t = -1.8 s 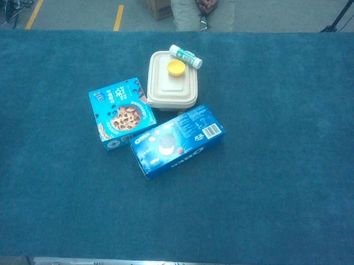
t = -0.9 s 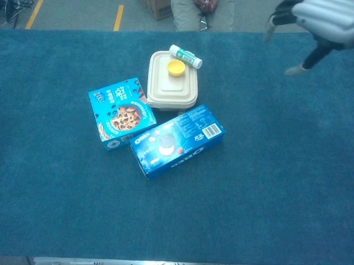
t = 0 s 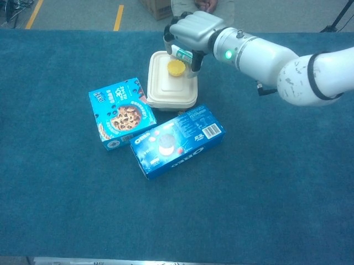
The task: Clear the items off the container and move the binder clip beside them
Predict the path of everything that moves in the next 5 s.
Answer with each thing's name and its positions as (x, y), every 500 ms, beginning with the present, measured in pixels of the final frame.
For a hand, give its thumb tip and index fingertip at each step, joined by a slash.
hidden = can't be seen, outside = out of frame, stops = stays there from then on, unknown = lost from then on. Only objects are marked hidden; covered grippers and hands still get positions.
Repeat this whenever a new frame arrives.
yellow fluted cup: (176, 68) (176, 68) (175, 67) (175, 66) (175, 64) (200, 60) (257, 65) (272, 82) (268, 94) (264, 99) (265, 99)
five-fingered robot hand: (189, 77)/(170, 54) (185, 76)/(166, 57) (182, 76)/(165, 61) (180, 76)/(166, 62) (178, 74)/(166, 60) (202, 71)/(190, 57) (258, 75)/(247, 61) (273, 92)/(261, 78) (274, 102)/(261, 86) (257, 85)/(244, 65) (229, 70)/(217, 49)

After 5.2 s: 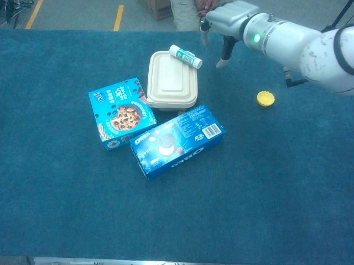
white and green glue stick: (186, 57) (186, 57) (186, 57) (186, 57) (184, 57) (184, 58) (185, 58) (189, 55) (211, 47) (253, 56) (257, 75)
five-fingered robot hand: (217, 67)/(206, 45) (203, 67)/(194, 47) (186, 65)/(189, 45) (186, 66)/(191, 47) (176, 71)/(180, 51) (185, 66)/(180, 52) (187, 64)/(180, 52) (191, 61)/(184, 50) (214, 51)/(207, 41) (257, 61)/(249, 51) (262, 79)/(254, 70)

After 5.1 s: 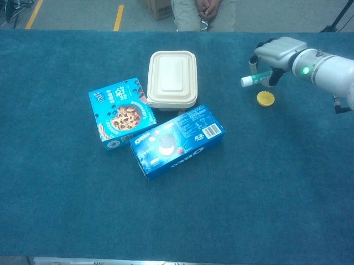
white and green glue stick: (258, 78) (262, 82) (265, 88) (265, 89) (265, 89) (265, 89) (265, 89) (265, 89) hidden (265, 89) (265, 89)
five-fingered robot hand: (263, 82)/(254, 74) (266, 85)/(258, 76) (269, 89)/(261, 79) (260, 81)/(248, 67) (247, 76)/(220, 45) (236, 90)/(197, 52) (227, 98)/(185, 64) (216, 99)/(175, 66) (209, 99)/(169, 66) (202, 99)/(163, 66) (191, 95)/(154, 63)

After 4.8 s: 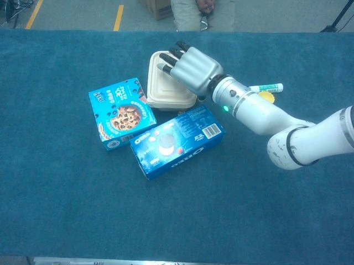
beige lidded container: (173, 81) (158, 75) (152, 71) (149, 67) (148, 66) (146, 60) (127, 56) (98, 65) (91, 85) (97, 88) (101, 89)
five-fingered robot hand: (198, 100)/(158, 66) (180, 88)/(148, 59) (172, 79)/(138, 44) (165, 70)/(136, 35) (165, 68)/(148, 48) (162, 60)/(150, 44) (142, 52)/(129, 36) (113, 62)/(98, 45) (107, 81)/(86, 65) (119, 82)/(86, 56) (144, 87)/(100, 53)

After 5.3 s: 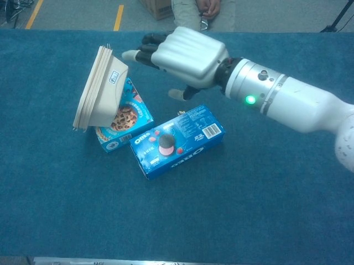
blue Oreo box: (177, 141) (177, 141) (176, 142) (175, 146) (174, 151) (173, 152) (155, 159) (130, 169) (126, 170) stops
five-fingered robot hand: (170, 93)/(123, 55) (216, 118)/(169, 81) (220, 128)/(177, 97) (218, 142)/(174, 113) (226, 148)/(177, 113) (247, 149)/(197, 115) (238, 169)/(188, 139) (211, 167)/(163, 134) (203, 146)/(160, 112) (202, 128)/(166, 98) (190, 119)/(168, 100)

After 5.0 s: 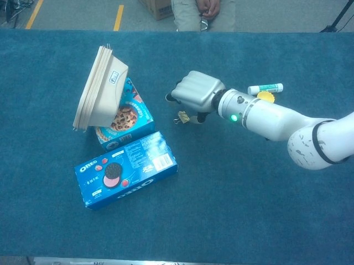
yellow binder clip: (183, 117) (183, 117) (183, 117) (183, 117) (183, 117) (183, 118) hidden (194, 101) (194, 101) (194, 101) hidden
five-fingered robot hand: (190, 119)/(168, 100) (195, 121)/(174, 106) (194, 124)/(175, 109) (192, 123)/(175, 110) (190, 122)/(175, 111) (189, 122)/(176, 112) (193, 116)/(181, 110) (213, 107)/(201, 100) (224, 101)/(211, 90) (200, 112)/(185, 100) (200, 118)/(187, 109)

